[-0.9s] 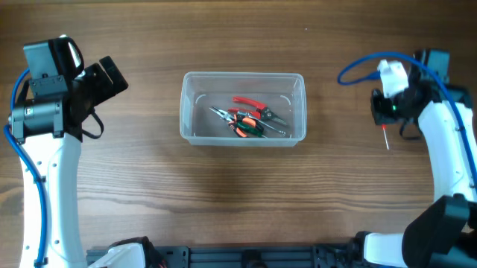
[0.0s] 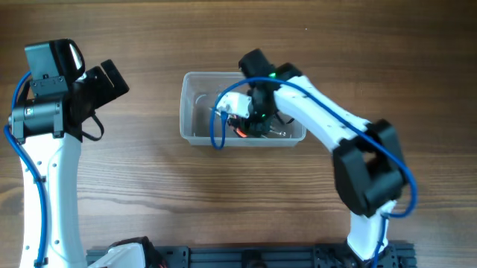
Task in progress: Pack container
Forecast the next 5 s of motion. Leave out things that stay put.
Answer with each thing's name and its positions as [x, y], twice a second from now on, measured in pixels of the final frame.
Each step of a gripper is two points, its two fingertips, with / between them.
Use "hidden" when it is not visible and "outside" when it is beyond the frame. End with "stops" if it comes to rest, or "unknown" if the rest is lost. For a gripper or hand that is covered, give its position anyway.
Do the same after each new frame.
robot's left gripper: [78, 94]/[117, 75] [78, 95]/[117, 76] [86, 51]/[128, 47] [81, 58]/[128, 56] [100, 111]/[142, 108] [106, 121]/[147, 118] stops
robot's right gripper: [244, 130]/[245, 126] [233, 123]/[243, 95] [390, 5]/[438, 3] [397, 51]/[446, 51] [353, 143]/[396, 140] [346, 147]/[387, 143] [342, 150]/[380, 146] [349, 149]/[392, 143] [345, 136]/[394, 127] [327, 143]/[369, 132] [327, 143]/[369, 132]

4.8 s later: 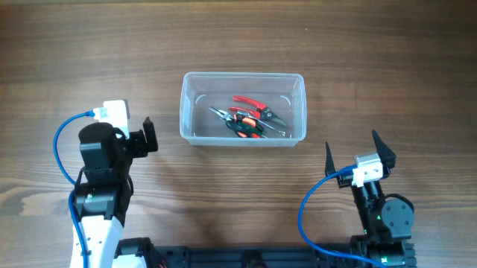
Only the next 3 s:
robot's left gripper: [107, 122]/[147, 119] [107, 122]/[147, 119] [114, 125]/[156, 124] [122, 134]/[161, 135] [141, 141]/[178, 145] stops

